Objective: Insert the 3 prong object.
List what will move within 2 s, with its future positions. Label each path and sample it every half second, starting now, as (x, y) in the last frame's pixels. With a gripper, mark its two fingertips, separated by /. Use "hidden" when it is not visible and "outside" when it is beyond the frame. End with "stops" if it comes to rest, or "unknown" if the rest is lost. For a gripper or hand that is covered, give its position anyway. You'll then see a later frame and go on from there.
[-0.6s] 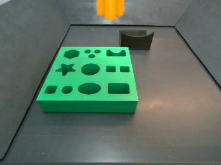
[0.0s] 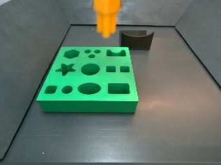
orange three-prong peg: (107, 12) (98, 30) (93, 35) (93, 38) (93, 48)
robot gripper: (93, 8)/(121, 8) (85, 27)/(111, 28) (80, 32)/(105, 34) (80, 34)/(105, 36) (81, 45)/(105, 46)

